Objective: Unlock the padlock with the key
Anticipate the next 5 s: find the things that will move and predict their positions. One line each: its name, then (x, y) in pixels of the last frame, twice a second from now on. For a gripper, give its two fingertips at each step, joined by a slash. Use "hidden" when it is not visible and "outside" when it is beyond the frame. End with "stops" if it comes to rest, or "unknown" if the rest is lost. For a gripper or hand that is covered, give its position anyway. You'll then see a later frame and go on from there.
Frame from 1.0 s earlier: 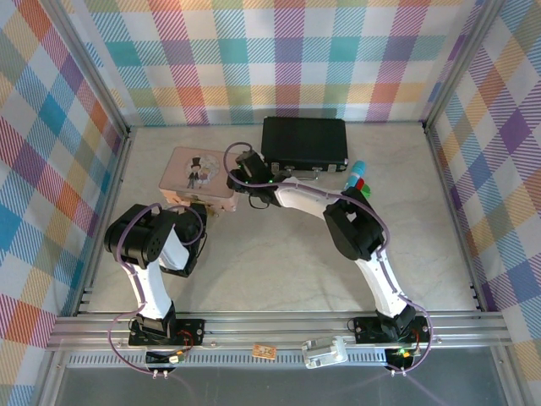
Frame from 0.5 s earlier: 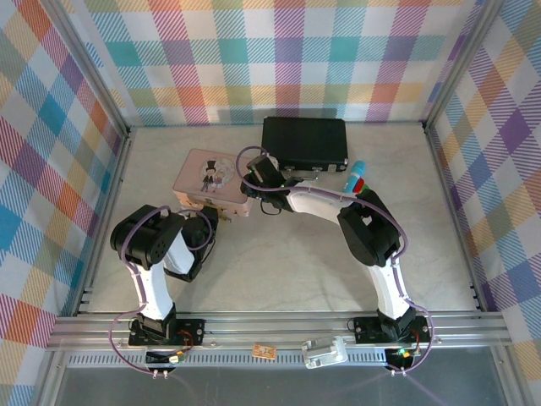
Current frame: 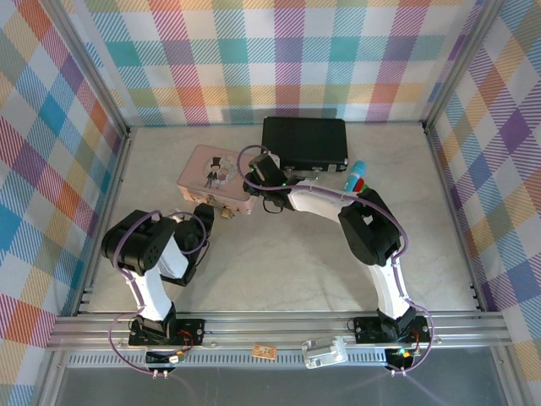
brass padlock with key: (226, 211) hidden hidden hidden hidden hidden (211, 199) (207, 200) (207, 206) (234, 226) (276, 242)
robot's left gripper: (206, 215)/(208, 205) (202, 208)/(216, 199) (211, 223)/(229, 222) (221, 213)/(235, 214) (226, 211)/(234, 212) (220, 210)/(226, 209) (210, 208)/(211, 208) (203, 199)/(203, 199) (198, 203)/(198, 203) (236, 228)/(236, 228) (281, 242)/(282, 242)
robot's right gripper: (251, 182)/(261, 184) (250, 182)/(261, 184) (248, 183)/(259, 184) (248, 182)/(258, 184) (248, 180)/(258, 182) (249, 180)/(258, 182) (251, 179)/(260, 181) (250, 179)/(259, 181) (251, 179)/(265, 181) (274, 197)/(300, 191) (311, 210)/(339, 206)

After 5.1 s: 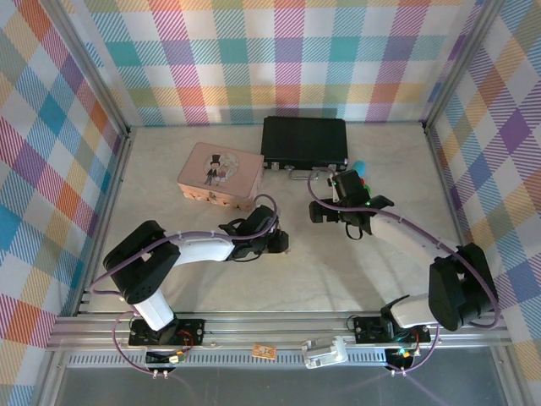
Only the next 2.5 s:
robot's left gripper: (279, 241)/(286, 241) (249, 223)/(274, 224) (152, 206)/(183, 193) (147, 216)/(176, 207) (162, 203)/(190, 197) (165, 202)/(195, 197)
robot's right gripper: (316, 210)/(345, 207) (354, 195)/(384, 196) (355, 197)/(383, 197) (358, 194)/(386, 194) stops

